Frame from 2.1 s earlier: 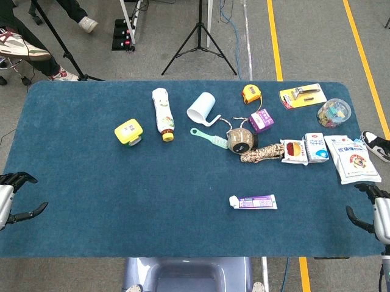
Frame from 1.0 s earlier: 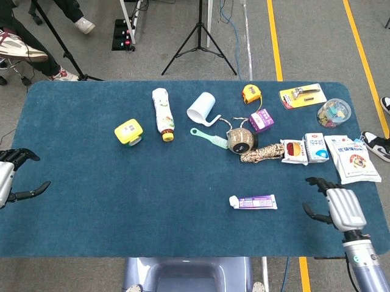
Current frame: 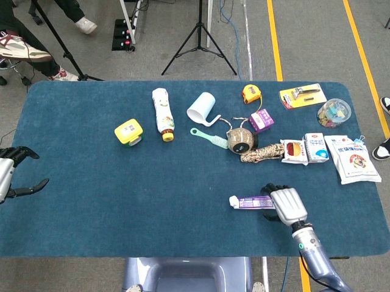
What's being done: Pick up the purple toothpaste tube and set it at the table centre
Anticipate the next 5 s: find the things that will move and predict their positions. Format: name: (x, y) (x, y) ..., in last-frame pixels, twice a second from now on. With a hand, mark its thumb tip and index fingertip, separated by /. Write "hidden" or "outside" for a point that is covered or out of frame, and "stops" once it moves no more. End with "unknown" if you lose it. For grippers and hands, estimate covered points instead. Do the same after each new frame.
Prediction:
purple toothpaste tube: (253, 202) (253, 202) (253, 202) (253, 202) (253, 201) (252, 198) (250, 196) (249, 196) (246, 198) (242, 199) (237, 197)
left robot hand: (49, 179)/(40, 158) (47, 179)/(37, 158) (41, 179)/(31, 158) (36, 179)/(25, 157) (32, 179)/(20, 157) (25, 179)/(12, 157) (24, 180)/(11, 158) (44, 183)/(34, 159) (88, 189)/(85, 164) (138, 191)/(140, 166) (175, 193)/(177, 169)
right robot hand: (264, 214)/(261, 192) (257, 209)/(255, 192) (252, 209)/(250, 193) (251, 209)/(249, 193) (250, 208)/(249, 193) (249, 204)/(249, 192) (249, 201)/(250, 191) (248, 200)/(249, 191) (245, 203)/(247, 194) (240, 203)/(243, 194) (235, 201)/(238, 192)

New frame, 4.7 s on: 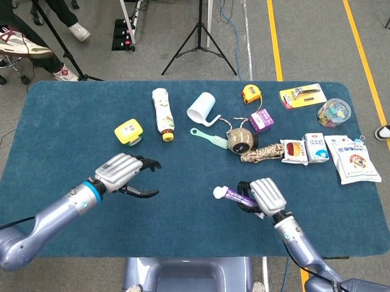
purple toothpaste tube: (239, 198) (236, 196) (235, 195) (232, 195) (230, 194) (229, 196) (228, 197) (222, 197) (216, 195) (215, 193) (216, 191)
left robot hand: (158, 192)/(160, 168) (186, 194)/(189, 169) (202, 192)/(203, 167) (207, 190)/(207, 167) (209, 189)/(208, 167) (205, 184)/(203, 163) (205, 168)/(204, 154) (208, 158)/(210, 148) (214, 156)/(220, 146) (216, 161)/(225, 146) (218, 163)/(228, 145)
right robot hand: (238, 203)/(240, 193) (234, 200)/(237, 191) (233, 199)/(236, 191) (229, 199)/(233, 190) (227, 198)/(230, 189) (226, 199)/(229, 190) (224, 200)/(228, 190) (219, 200)/(223, 190) (211, 199)/(216, 189) (209, 194)/(214, 183) (206, 191)/(212, 179)

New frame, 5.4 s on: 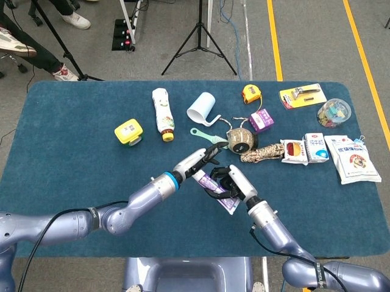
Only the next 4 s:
purple toothpaste tube: (217, 190) (219, 188) (223, 184) (230, 190) (236, 192) (236, 192) (222, 190) stops
left robot hand: (219, 163)/(229, 143) (221, 164)/(230, 144) (216, 161)/(226, 141) (190, 138)/(198, 121) (161, 140)/(167, 118) (131, 148)/(135, 120) (103, 160)/(103, 134) (72, 171)/(58, 158) (53, 191)/(35, 176)
right robot hand: (205, 189)/(211, 178) (206, 187)/(214, 177) (211, 183)/(219, 175) (217, 189)/(225, 180) (227, 191)/(232, 182) (237, 191)/(240, 177) (253, 178)/(254, 160) (292, 166)/(299, 167) (318, 178)/(327, 181)

